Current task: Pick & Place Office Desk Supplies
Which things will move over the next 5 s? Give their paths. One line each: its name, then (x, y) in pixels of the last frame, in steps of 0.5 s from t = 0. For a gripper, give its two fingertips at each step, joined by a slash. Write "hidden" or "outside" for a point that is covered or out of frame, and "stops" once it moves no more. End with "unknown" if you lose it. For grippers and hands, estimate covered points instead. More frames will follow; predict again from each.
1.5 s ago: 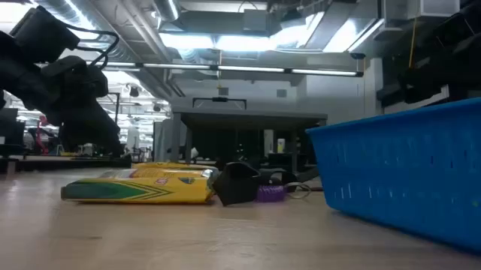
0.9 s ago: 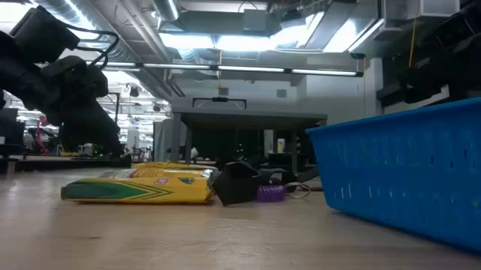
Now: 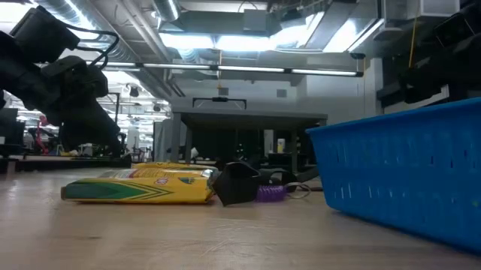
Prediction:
robot's left gripper: (117, 143)/(118, 132) (117, 143)/(118, 132) (117, 143)/(118, 132) (150, 80)/(150, 67) outside outside outside outside (173, 8)/outside (206, 36)/(207, 23) (222, 75)/(222, 64)
robot's right gripper: (423, 70)/(404, 78) (423, 70)/(404, 78) (423, 70)/(404, 78) (423, 70)/(404, 78) (423, 70)/(404, 78) (411, 77)/(395, 78) (380, 74)/(374, 70) outside outside/(354, 12) outside outside

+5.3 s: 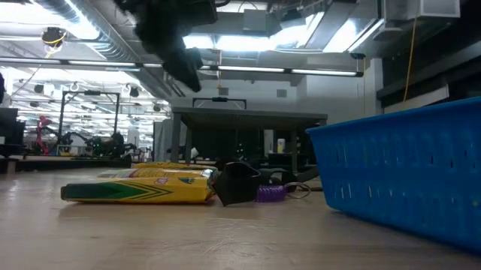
small yellow crayon box: (175, 170) (175, 170) (175, 170) (179, 150) (152, 73) hidden hidden hidden hidden hidden hidden
robot's left gripper: (200, 95)/(192, 83) (189, 155)/(182, 147) (190, 174)/(184, 168) (183, 175)/(182, 172) (191, 70)/(191, 61) outside outside outside outside outside outside

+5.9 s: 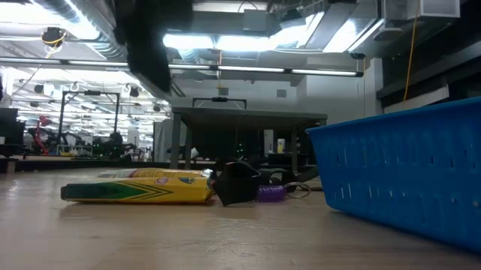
flat yellow box with white label: (153, 177) (153, 177) (153, 177) (152, 176) (150, 175) (137, 144) (107, 67) (11, 42) hidden hidden hidden
robot's left gripper: (169, 94)/(168, 84) (162, 149)/(159, 135) (155, 157)/(153, 145) (128, 195)/(120, 185) (122, 206)/(117, 202) (145, 133)/(144, 127) (99, 61)/(103, 57) outside outside outside outside
robot's right gripper: outside outside outside outside outside outside outside outside outside outside/(287, 3) (267, 11)/(272, 22)

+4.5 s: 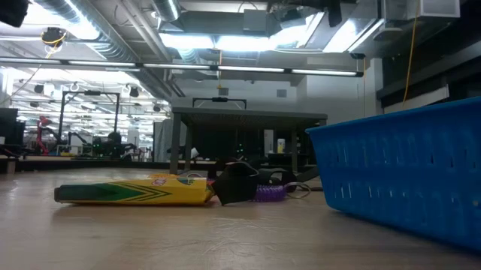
yellow and green Crayola box: (135, 191) (135, 191) (135, 191) (135, 191) (135, 191) (135, 191) (135, 191) (135, 191) (135, 191) (146, 193) (159, 194)
glossy black ladle: (245, 182) (245, 182) (245, 182) (245, 182) (245, 182) (245, 182) (245, 182) (245, 182) (245, 182) (255, 183) (267, 184)
robot's left gripper: outside outside outside outside outside (90, 52)/(78, 38) (185, 107)/(184, 96) (196, 122)/(194, 102) (154, 121)/(152, 98) (123, 200)/(117, 194) (94, 230)/(91, 228)
robot's right gripper: outside/(287, 3) (267, 11)/(272, 22) (265, 12)/(270, 24) (265, 12)/(270, 24) (265, 9)/(270, 20) outside outside outside outside outside outside

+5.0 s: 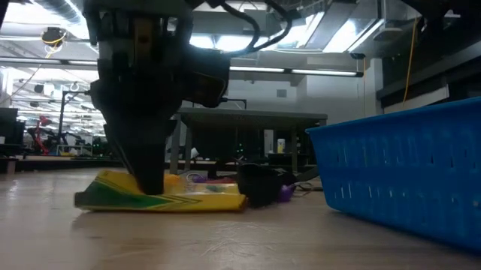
yellow and green Crayola box: (159, 194) (144, 108) hidden hidden hidden hidden hidden hidden hidden hidden hidden
robot's left gripper: (94, 230)/(91, 228) (110, 100)/(110, 97) outside outside outside outside outside (185, 46)/(185, 35) (233, 69)/(243, 59) (218, 82)/(227, 72) (205, 115)/(217, 104)
robot's right gripper: outside outside/(395, 2) outside/(395, 2) outside/(393, 5) outside/(393, 5) outside/(392, 8) outside/(392, 9) outside/(390, 14) (390, 9)/(388, 26) (378, 14)/(377, 30) outside/(334, 1)

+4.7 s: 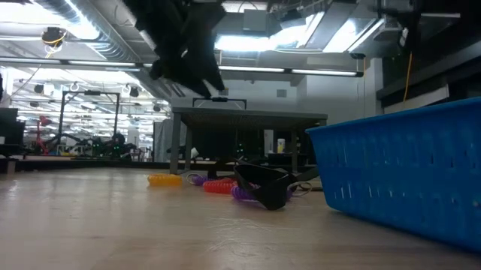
long black utensil: (238, 167) (238, 167) (238, 167) (238, 167) (236, 161) (235, 155) (233, 149) (245, 95) (257, 42) (283, 50) (313, 72)
robot's left gripper: (209, 96)/(221, 87) (199, 119)/(208, 106) (207, 119)/(205, 112) (217, 132)/(209, 128) (236, 148)/(223, 147) (226, 174)/(216, 174) (228, 145)/(227, 145) (222, 125)/(222, 125) (272, 43)/(272, 42) outside (338, 15)/(338, 14)
robot's right gripper: outside/(364, 2) (314, 0)/(313, 15) (328, 60)/(328, 72) (341, 74)/(343, 83) (340, 69)/(343, 80) (338, 69)/(341, 80) (330, 67)/(333, 77) outside outside outside outside

